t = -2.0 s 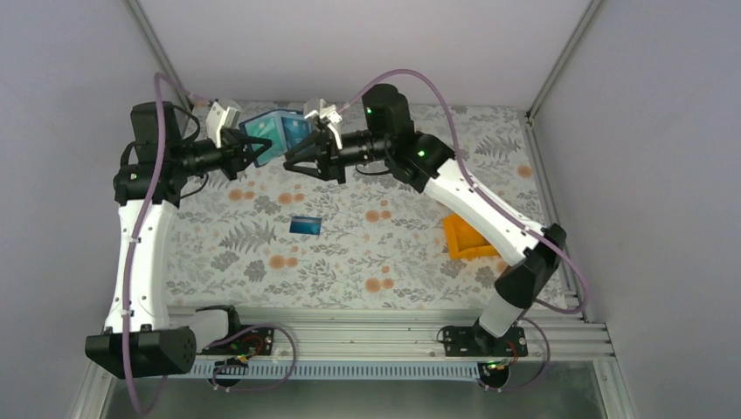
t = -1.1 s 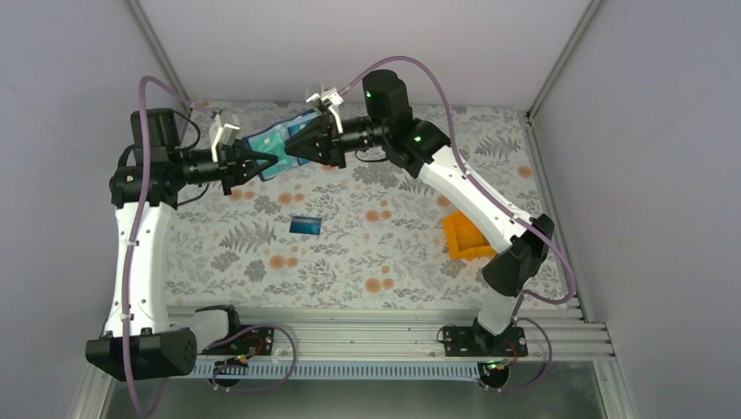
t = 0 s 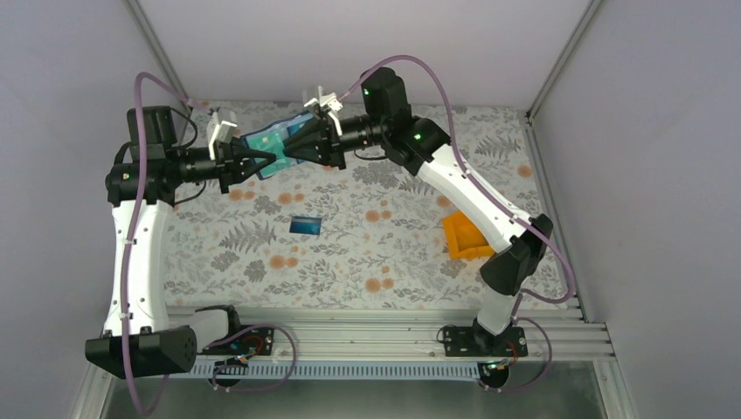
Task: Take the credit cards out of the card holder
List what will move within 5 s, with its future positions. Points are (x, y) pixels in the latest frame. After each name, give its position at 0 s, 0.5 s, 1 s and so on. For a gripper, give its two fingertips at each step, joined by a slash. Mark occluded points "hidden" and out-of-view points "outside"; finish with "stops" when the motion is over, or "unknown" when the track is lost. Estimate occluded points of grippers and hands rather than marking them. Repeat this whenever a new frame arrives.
green credit card: (272, 150) (269, 152) (262, 144) (264, 144) (271, 150) (267, 152) (265, 155) (276, 165) (282, 163) (282, 157) (282, 154)
robot's right gripper: (283, 155)/(283, 149) (284, 164)/(282, 148) (271, 145)/(273, 138) (276, 143)/(276, 142) (283, 155)/(282, 148) (282, 164)/(280, 144) (275, 157)/(273, 146) (278, 156)/(278, 155) (290, 155)/(290, 154) (303, 174)/(302, 167) (305, 166)/(305, 163)

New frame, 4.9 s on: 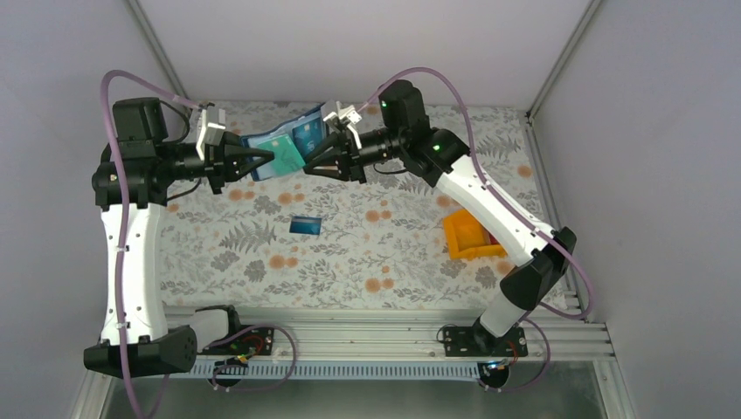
blue card holder: (286, 145) (288, 146) (291, 138) (275, 134) (254, 138) (255, 138) (255, 138) (255, 138) (263, 140) (285, 157) (281, 154)
green credit card: (281, 155) (282, 152) (305, 138) (352, 122) (358, 199) (349, 239) (346, 225) stops
blue credit card: (308, 138) (309, 138) (310, 125) (293, 130) (268, 132) (269, 132) (269, 132) (269, 132) (278, 135) (306, 158) (301, 152)
robot's left gripper: (272, 151)/(273, 154) (272, 148)/(273, 156) (273, 152)/(273, 155) (259, 141)/(261, 143) (242, 144)/(244, 145) (243, 143)/(245, 144) (244, 143)/(246, 144) (244, 143)/(246, 144) (252, 146)/(254, 147) (265, 161)/(265, 164) (265, 162)/(266, 173)
robot's right gripper: (305, 169)/(305, 163) (308, 163)/(308, 162) (331, 146)/(331, 145) (372, 136)/(373, 135) (372, 207)/(373, 206) (367, 236)/(367, 235) (361, 219)/(362, 218) (363, 218)/(364, 213) (354, 192)/(360, 175) (313, 151)/(320, 102) (307, 160)/(307, 152)

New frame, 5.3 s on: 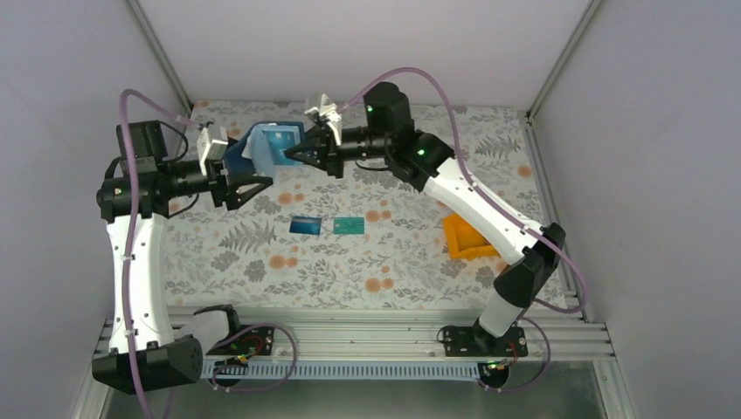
blue card holder: (265, 149) (259, 137) (259, 142) (263, 152) (258, 143) (264, 142) (311, 136) (277, 155) (272, 154) stops
blue credit card: (281, 147) (278, 138) (278, 143) (283, 154) (278, 143) (279, 143) (325, 137) (292, 156) (280, 156) (278, 158) (283, 161)
robot's left gripper: (262, 150)/(271, 180) (249, 135)/(270, 164) (256, 147)/(257, 148) (261, 154)/(262, 155) (251, 145)/(253, 146) (240, 139)/(254, 149) (226, 124)/(251, 140) (263, 149)/(272, 157) (263, 150)/(270, 157) (267, 154)/(268, 155) (270, 160)/(270, 161)
robot's right gripper: (285, 154)/(286, 150) (284, 145)/(286, 141) (282, 153)/(284, 148) (292, 164)/(298, 142) (275, 170)/(286, 140) (285, 149)/(287, 146) (331, 141)/(334, 140) (295, 159)/(298, 157) (288, 163)/(289, 161) (285, 163)/(286, 160) (290, 175)/(292, 163)

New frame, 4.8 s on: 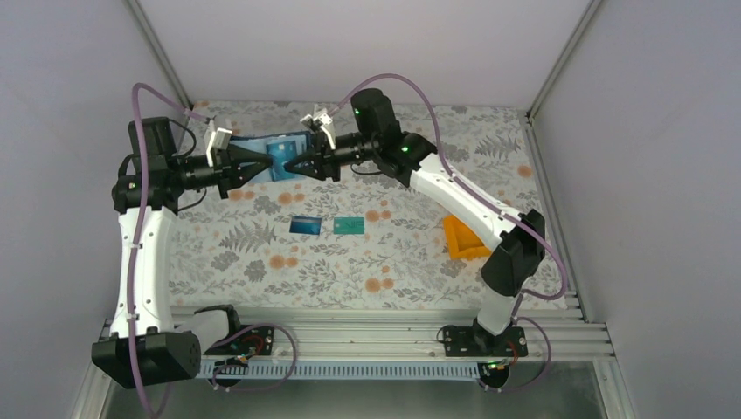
blue card holder: (271, 157) (275, 160) (277, 162) (279, 163) (282, 163) (288, 162) (313, 149) (329, 215) (352, 266) (362, 276) (362, 277)
blue credit card: (282, 160) (284, 163) (284, 165) (284, 166) (285, 166) (285, 165) (278, 156) (271, 149) (270, 148) (272, 150) (276, 158)
robot's left gripper: (271, 159)/(271, 160) (270, 161)/(270, 162) (271, 163)/(271, 164) (271, 163)/(272, 165) (271, 162)/(271, 163) (270, 162)/(270, 163) (263, 154)/(263, 155) (256, 147)/(257, 148) (256, 146)/(257, 147) (258, 147)/(258, 148) (261, 159)/(261, 160)
robot's right gripper: (285, 168)/(287, 159) (302, 170)/(302, 164) (307, 169)/(306, 166) (307, 170)/(307, 167) (307, 172)/(307, 169) (314, 169)/(314, 166) (339, 155)/(339, 153) (341, 216)/(342, 216) (367, 272)/(370, 272) (386, 205)/(400, 204) (314, 170)/(317, 147)

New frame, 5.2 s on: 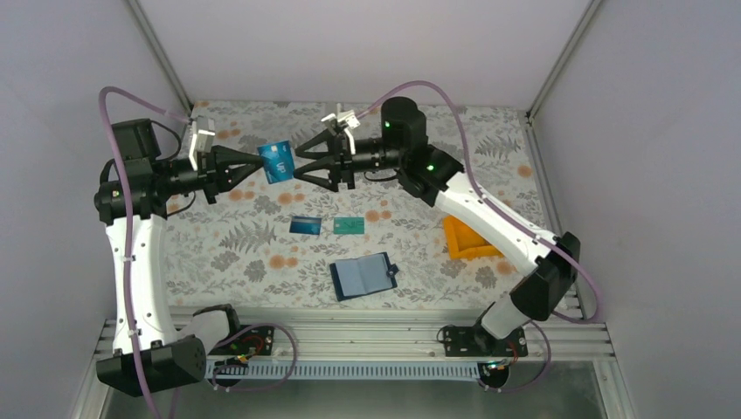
blue credit card: (277, 162) (281, 163) (327, 158) (324, 176) (313, 189) (305, 201) (305, 216) (306, 225) hidden hidden hidden
robot's left gripper: (261, 160)/(261, 161) (258, 152)/(263, 165) (282, 141)/(298, 168) (308, 201)/(302, 212) (310, 196)/(304, 199) (301, 197)/(300, 197) (306, 223)/(306, 224) (301, 212)/(300, 213) (303, 216)/(303, 217) stops
robot's right gripper: (294, 174)/(295, 154) (288, 158)/(288, 157) (334, 155)/(335, 155) (332, 175)/(332, 175) (316, 193)/(316, 193) (324, 183)/(336, 176) (394, 138)/(428, 129) (403, 139)/(437, 131) stops

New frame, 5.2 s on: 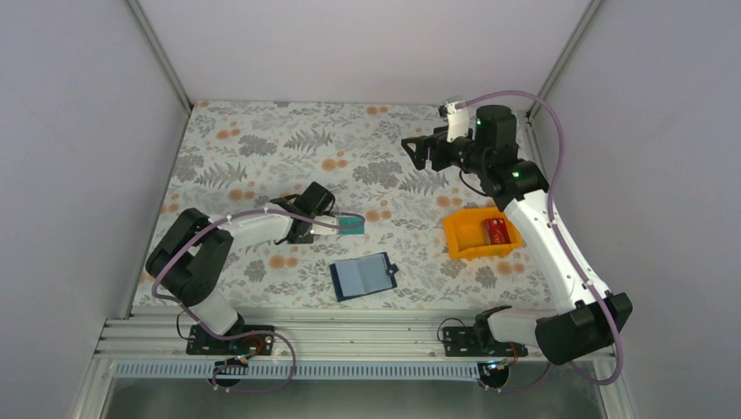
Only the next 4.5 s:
blue card holder: (362, 277) (362, 277) (362, 277) (362, 277) (357, 280) (353, 282) (357, 227) (359, 177) (354, 174) (350, 172)
robot's left gripper: (301, 218)/(301, 227) (307, 204)/(309, 233) (307, 178)/(332, 200) (313, 262)/(335, 255) (326, 271)/(343, 261) (338, 270)/(345, 267) (354, 231)/(356, 231) (355, 161)/(355, 164) (345, 156)/(345, 159) (343, 155)/(343, 158)
robot's right gripper: (403, 141)/(435, 131) (406, 141)/(436, 131) (387, 185)/(411, 183) (377, 264)/(405, 260) (362, 272)/(385, 270) (359, 272)/(376, 272) (371, 228)/(390, 227) (380, 174)/(389, 146) (386, 180)/(394, 150) (381, 171)/(386, 158)

